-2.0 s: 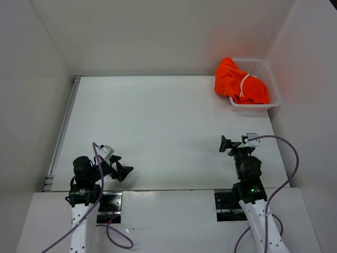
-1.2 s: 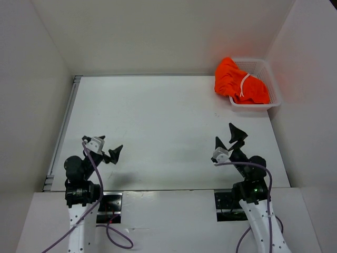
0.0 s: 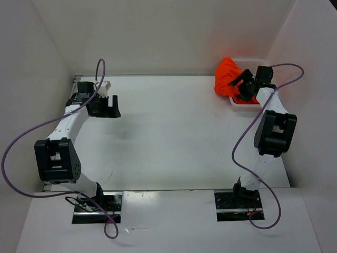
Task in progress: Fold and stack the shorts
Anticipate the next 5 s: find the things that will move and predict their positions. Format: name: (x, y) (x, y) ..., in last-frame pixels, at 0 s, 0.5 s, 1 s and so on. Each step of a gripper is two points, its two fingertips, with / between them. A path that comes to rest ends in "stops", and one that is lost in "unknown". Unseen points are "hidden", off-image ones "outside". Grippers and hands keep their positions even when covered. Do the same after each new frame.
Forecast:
orange shorts: (240, 84) (239, 84) (239, 82) (229, 66) (194, 40) (164, 98) (156, 120) (164, 123) (163, 125) stops
robot's left gripper: (105, 114)/(120, 115) (105, 115)/(120, 116) (105, 114)/(120, 115) (106, 109)/(121, 110) (98, 101)/(115, 103) (99, 108)/(116, 111) (114, 128)/(129, 131) (89, 130)/(106, 129) (78, 107)/(97, 107) (128, 108)/(141, 112) (132, 111)/(143, 113)
robot's right gripper: (229, 85)/(236, 95) (230, 91)/(233, 94) (234, 82)/(234, 83) (236, 40)/(237, 40) outside (162, 53)/(163, 53) (183, 100)/(184, 100) (197, 101)/(198, 101) (193, 108)/(194, 108) (192, 112)/(193, 111) (193, 112)/(194, 111)

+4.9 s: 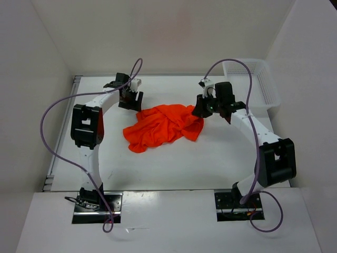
orange shorts: (163, 126) (163, 126) (161, 93) (160, 88) (167, 118) (173, 135) (178, 143) (178, 143) (178, 141) (171, 133) (167, 123)
robot's left gripper: (130, 109)/(141, 111) (139, 117)/(142, 118) (125, 79)/(125, 79) (99, 61)/(99, 61) (106, 142)/(106, 142) (107, 150)/(108, 151) (107, 146)/(122, 150) (123, 136)/(136, 140) (134, 139)/(135, 140) (133, 122)/(133, 122) (117, 104)/(129, 107)
robot's right gripper: (192, 113)/(193, 112) (193, 110)/(194, 109) (197, 68)/(198, 68) (200, 64)/(201, 64) (201, 133)/(201, 133) (212, 150)/(212, 149) (222, 156)/(226, 141) (208, 130)/(213, 125) (203, 130)/(207, 127) (198, 125)/(199, 125) (185, 94)/(187, 92)

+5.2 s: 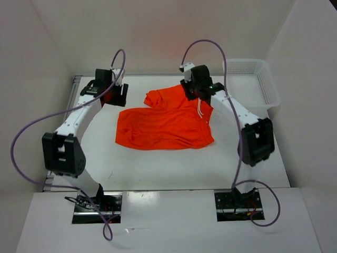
orange shorts: (167, 120) (167, 120) (168, 120) (168, 122) (168, 126) (168, 129) (167, 130) (167, 130) (167, 131) (165, 137) (165, 141)
robot's left gripper: (114, 101)/(126, 103) (121, 134)/(131, 136) (125, 136)/(133, 138) (127, 136)/(127, 136) (114, 154)/(116, 155) (108, 143)/(118, 146) (126, 110)/(136, 113) (129, 109)/(139, 111) (127, 108)/(137, 111) (128, 103)/(139, 106) (147, 106)/(157, 110)
robot's right gripper: (186, 95)/(190, 93) (206, 131)/(209, 129) (206, 135)/(210, 133) (209, 139)/(209, 139) (210, 141)/(210, 141) (208, 135)/(213, 130) (170, 99)/(182, 91) (173, 95)/(180, 92) (173, 97)/(173, 97) (175, 119)/(175, 119) (174, 145)/(179, 133)

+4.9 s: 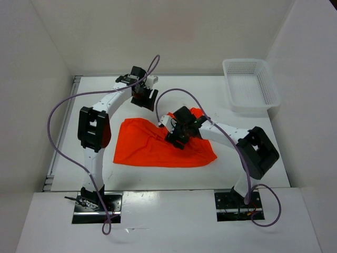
orange shorts: (165, 141) (165, 141) (165, 141) (165, 141) (165, 140) (164, 138) (159, 135) (158, 139) stops
robot's left gripper: (143, 107)/(154, 110) (163, 112)/(173, 117) (169, 118)/(170, 118) (169, 112)/(169, 112) (163, 107)/(163, 107) (141, 93)/(141, 93) (122, 101)/(122, 101) (118, 139)/(128, 142) (130, 103)/(143, 106) (131, 104)/(143, 106) (142, 113)/(143, 113)
robot's right gripper: (175, 146)/(179, 135) (185, 114)/(194, 108) (191, 106)/(199, 105) (193, 111)/(202, 111) (197, 113)/(199, 113) (198, 106)/(198, 106) (197, 106)/(197, 106) (194, 138)/(195, 137) (194, 138)/(194, 137) (192, 136)/(192, 136) (192, 135)/(192, 135)

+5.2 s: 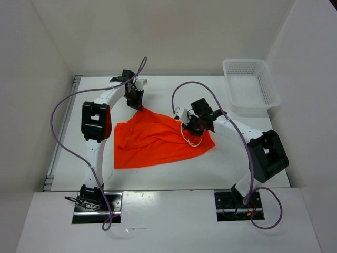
orange shorts: (158, 139) (158, 124) (159, 131) (161, 138) (162, 143) (162, 148) stops
robot's left gripper: (142, 111)/(142, 111) (128, 67)/(128, 67) (123, 95)/(123, 95) (114, 111)/(114, 111) (117, 142)/(117, 142) (118, 155)/(118, 155) (109, 157)/(118, 162) (114, 152)/(124, 157) (114, 154)/(124, 159) (117, 152)/(126, 157) (114, 133)/(125, 136)
robot's right gripper: (192, 133)/(192, 132) (197, 105)/(197, 105) (199, 109)/(199, 108) (201, 117)/(201, 117) (201, 135)/(201, 134) (203, 147)/(204, 140) (211, 147)/(213, 139) (197, 133)/(197, 133) (206, 150)/(206, 150) (205, 145)/(205, 145) (208, 127)/(211, 125)

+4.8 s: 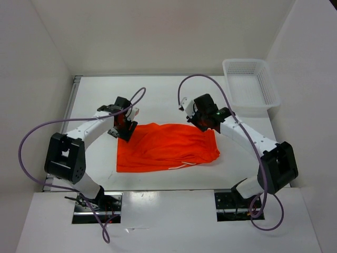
orange shorts: (165, 148) (164, 148) (163, 148) (163, 146) (162, 139) (161, 131) stops
robot's left gripper: (117, 137)/(128, 142) (115, 134)/(126, 137) (121, 138)/(121, 138) (119, 137)/(119, 137) (117, 136)/(117, 136) (113, 117)/(122, 117) (115, 134)/(124, 135) (122, 139)/(125, 139) (121, 141)/(125, 141) (118, 140)/(124, 141) (120, 142)/(120, 142)
robot's right gripper: (199, 125)/(200, 124) (209, 132)/(214, 129) (210, 134)/(219, 129) (204, 147)/(212, 142) (201, 140)/(201, 140) (201, 120)/(206, 119) (202, 128)/(211, 126) (203, 130)/(213, 128) (202, 132)/(211, 130) (203, 132)/(210, 130) (205, 131)/(206, 131)

